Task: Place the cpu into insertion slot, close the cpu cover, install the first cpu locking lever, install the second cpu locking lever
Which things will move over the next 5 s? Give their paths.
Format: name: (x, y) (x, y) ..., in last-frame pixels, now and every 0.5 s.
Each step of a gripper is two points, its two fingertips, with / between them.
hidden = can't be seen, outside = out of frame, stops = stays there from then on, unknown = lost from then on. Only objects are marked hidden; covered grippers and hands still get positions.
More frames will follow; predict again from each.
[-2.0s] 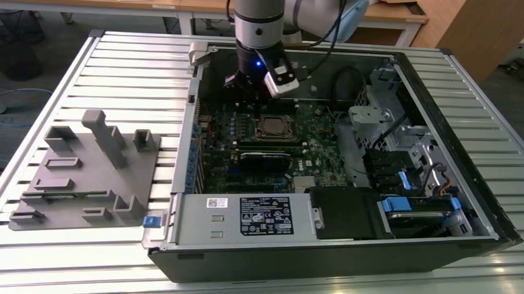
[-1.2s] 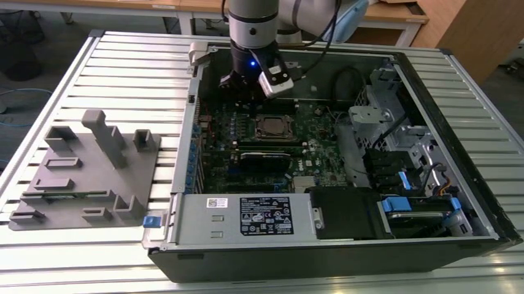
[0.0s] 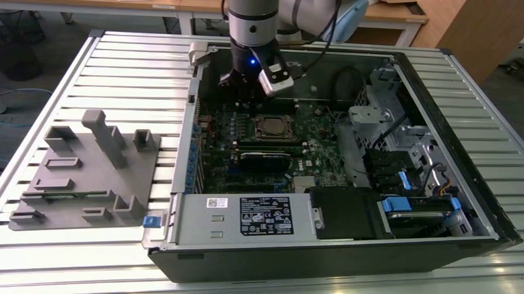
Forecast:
gripper: (254, 121)/(253, 121) (254, 119)/(253, 119) (254, 118)/(254, 118) (254, 116)/(254, 116) (254, 114)/(254, 114) (254, 114)/(254, 114) (253, 114)/(253, 114) (249, 113)/(249, 113) (246, 113)/(246, 113) stops

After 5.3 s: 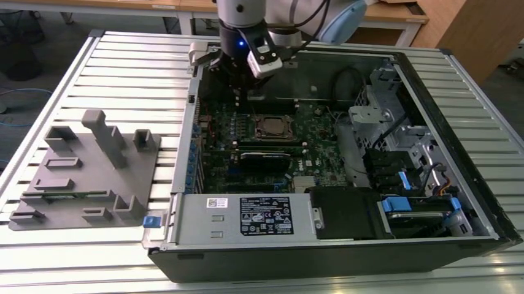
metal cpu locking lever: (252, 105) (252, 105) (252, 105) (252, 105) (252, 105) (252, 105) (252, 105) (255, 105) (261, 106) (269, 108) (269, 108)
gripper: (245, 109)/(245, 109) (244, 107)/(244, 107) (243, 105)/(243, 105) (243, 105)/(242, 105) (243, 103)/(242, 103) (243, 103)/(242, 103) (245, 103)/(245, 103) (250, 103)/(250, 103) (254, 103)/(254, 103) stops

